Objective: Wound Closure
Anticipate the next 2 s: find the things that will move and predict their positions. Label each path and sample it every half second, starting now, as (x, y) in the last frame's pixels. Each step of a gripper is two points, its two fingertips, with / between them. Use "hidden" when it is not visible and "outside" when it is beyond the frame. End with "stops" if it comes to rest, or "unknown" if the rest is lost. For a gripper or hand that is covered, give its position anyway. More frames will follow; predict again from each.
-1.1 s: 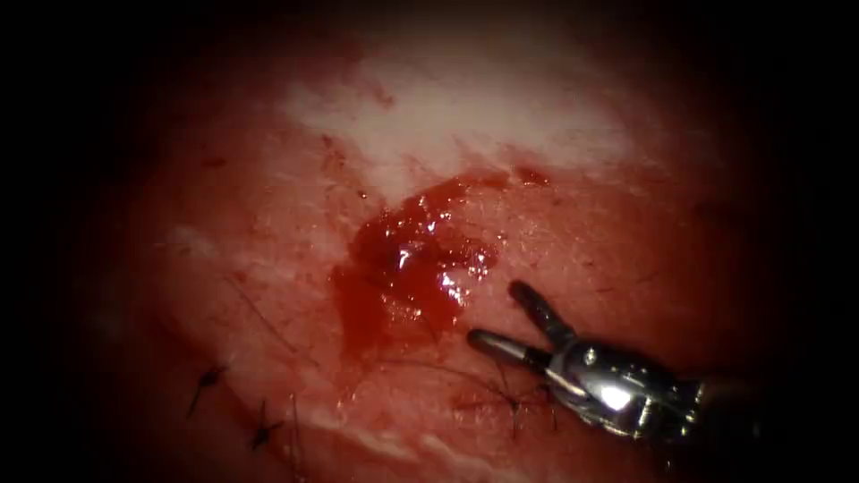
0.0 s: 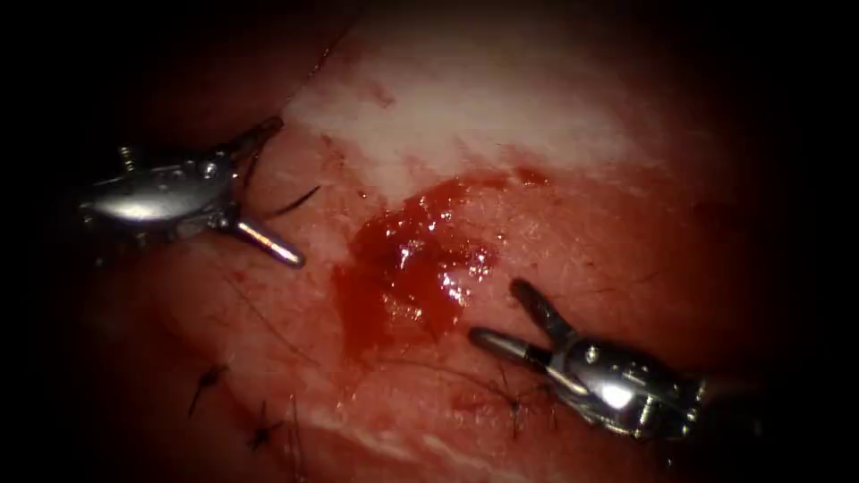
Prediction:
curved suture needle with thread: (286, 209) (297, 215) (256, 193) (266, 196) (266, 197)
left gripper: (281, 122)/(302, 263) (291, 168)/(306, 282) (239, 142)/(250, 258) (305, 196)/(321, 331) (322, 195)/(334, 318)
right gripper: (514, 283)/(471, 334) (514, 282)/(471, 334) (519, 280)/(476, 330) (533, 247)/(493, 307) (576, 247)/(538, 310)

